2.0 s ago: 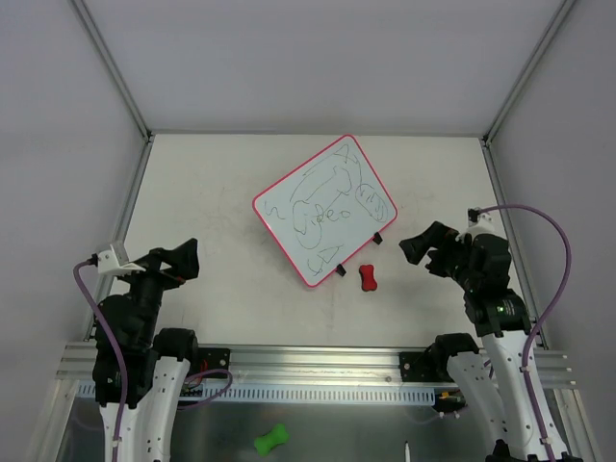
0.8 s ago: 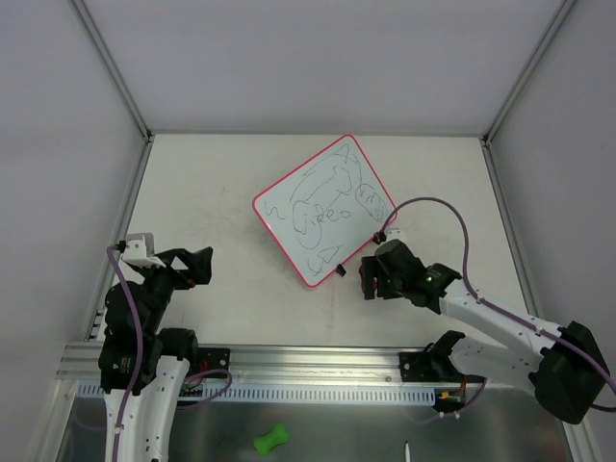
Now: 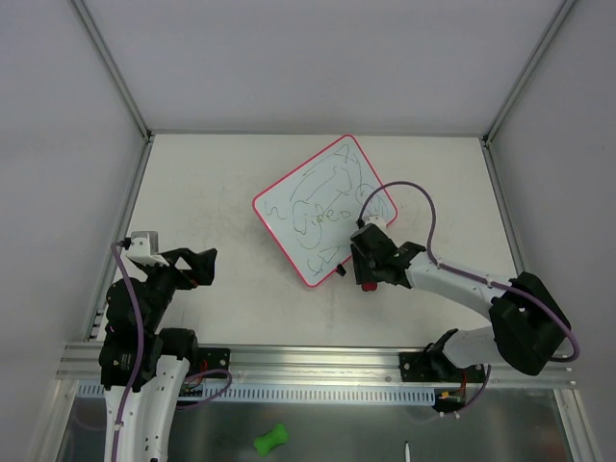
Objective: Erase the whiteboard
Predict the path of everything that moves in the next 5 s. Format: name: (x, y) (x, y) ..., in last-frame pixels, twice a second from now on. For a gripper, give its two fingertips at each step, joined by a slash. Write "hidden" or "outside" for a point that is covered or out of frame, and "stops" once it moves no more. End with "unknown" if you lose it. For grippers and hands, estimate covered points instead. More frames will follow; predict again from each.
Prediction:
red bone-shaped eraser: (368, 278) (368, 278) (366, 277) (367, 278) (367, 278) (364, 267) (358, 244) (338, 205) (319, 199) (304, 200) (290, 202)
robot's left gripper: (181, 248)/(214, 248) (181, 248)/(215, 248) (181, 248)/(215, 248) (181, 248)/(215, 248) (181, 248)/(215, 248) (182, 248)/(216, 248) (210, 249)/(238, 249) (233, 237)/(251, 233) (229, 198)/(243, 191) (239, 197)/(247, 193) (249, 202)/(255, 199)
robot's right gripper: (360, 274)/(375, 272) (363, 273)/(377, 271) (360, 272)/(374, 270) (358, 274)/(374, 271) (360, 276)/(376, 273) (363, 274)/(370, 273) (367, 252)/(374, 251) (338, 203)/(345, 200) (307, 187)/(313, 184) (300, 194)/(305, 190) (290, 201)/(295, 197)

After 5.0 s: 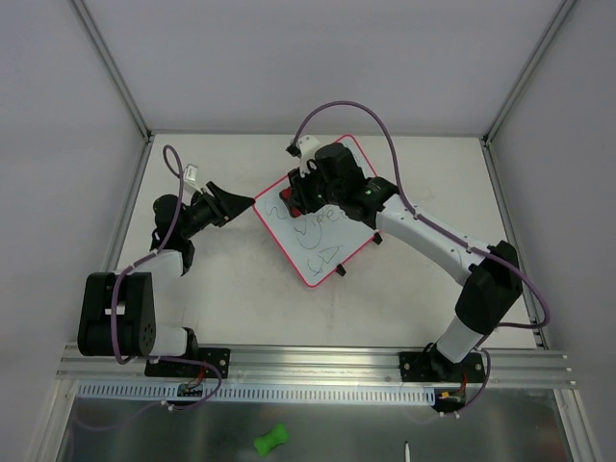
red bone-shaped eraser: (291, 202) (285, 202) (280, 203) (274, 204) (277, 212) (280, 220) (281, 221) (278, 219) (274, 214) (280, 204) (293, 199)
robot's left gripper: (248, 202)/(254, 199) (257, 203)/(259, 201) (260, 201)/(260, 201) stops
robot's right gripper: (290, 200)/(296, 197) (284, 206)/(290, 202) (276, 203)/(282, 199) (275, 202)/(281, 198) (271, 209)/(277, 205) (278, 221)/(284, 217) (281, 224)/(287, 220) (280, 223)/(286, 219) (275, 217)/(280, 213) (275, 207)/(281, 203) (291, 190)/(297, 187)

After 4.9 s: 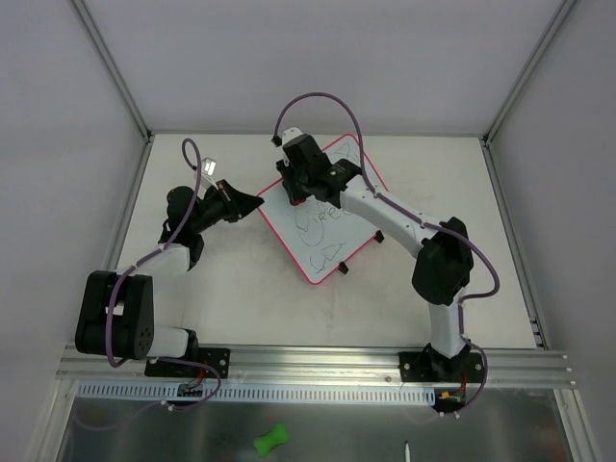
red bone-shaped eraser: (295, 193) (288, 217) (287, 227) (305, 215) (321, 205) (319, 187) (313, 186) (311, 185) (313, 193) (299, 197) (295, 196)
robot's left gripper: (263, 199)/(263, 199) (263, 200)/(264, 200) (265, 199)/(266, 199) (268, 200)/(269, 200) (266, 203)/(275, 202) (274, 202)/(282, 202) (283, 208)/(286, 207) stops
robot's right gripper: (292, 190)/(298, 187) (286, 217)/(292, 213) (285, 226)/(290, 221) (306, 206)/(312, 202) (322, 202)/(329, 199) (321, 183)/(327, 180) (313, 182)/(319, 179) (312, 182)/(318, 179) (313, 189)/(318, 186) (299, 193)/(304, 189) (296, 194)/(301, 190)

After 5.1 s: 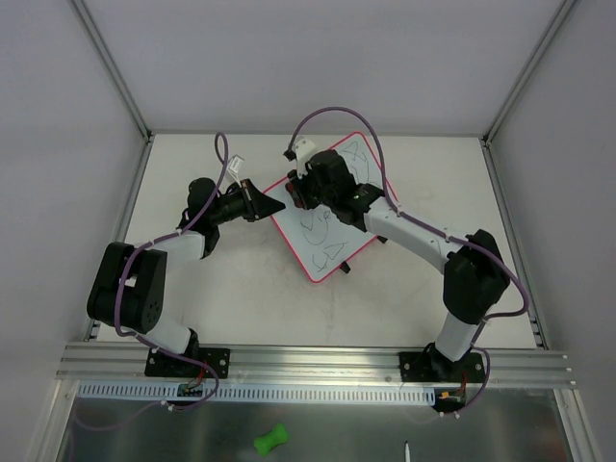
red bone-shaped eraser: (295, 195) (323, 169) (322, 172) (304, 183) (335, 153) (359, 150) (365, 152) (347, 148) (348, 146) (358, 145) (354, 155)
robot's right gripper: (296, 192)/(302, 188) (324, 164)/(330, 162) (329, 165)/(335, 163) (305, 180)/(310, 177) (335, 150)/(340, 149) (360, 148)/(366, 148) (364, 150)/(369, 152) (344, 144)/(349, 144) (344, 144)/(350, 144) (363, 143)/(369, 144) (360, 157)/(365, 158)

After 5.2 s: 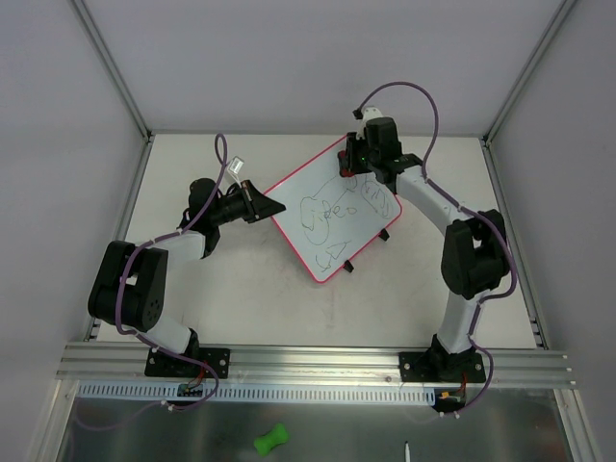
red bone-shaped eraser: (346, 164) (346, 167) (367, 173) (376, 175) (363, 165) (362, 167) (371, 181) (365, 191) (327, 191) (325, 189) (362, 181)
robot's right gripper: (343, 163)/(349, 162) (329, 166)/(335, 165) (376, 174)/(381, 176) (377, 174)/(382, 176) (358, 157)/(363, 158) (359, 163)/(365, 164) (376, 187)/(381, 188) (372, 188)/(377, 189) (316, 187)/(322, 186) (326, 181)/(332, 180) (363, 179)/(369, 180)

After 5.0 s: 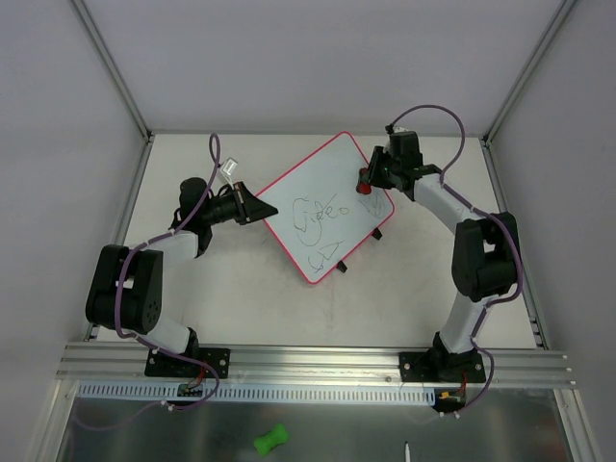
red bone-shaped eraser: (364, 181) (322, 197) (295, 211) (330, 203) (348, 198) (323, 211) (290, 229) (333, 215) (349, 211) (313, 231) (287, 244)
robot's right gripper: (363, 179)/(368, 180) (315, 195)/(321, 193) (287, 216)/(292, 212) (332, 196)/(338, 194) (356, 194)/(361, 194) (308, 211)/(313, 208) (282, 233)/(287, 228) (340, 204)/(346, 203) (359, 206)/(365, 207) (308, 225)/(313, 222) (283, 239)/(288, 234)

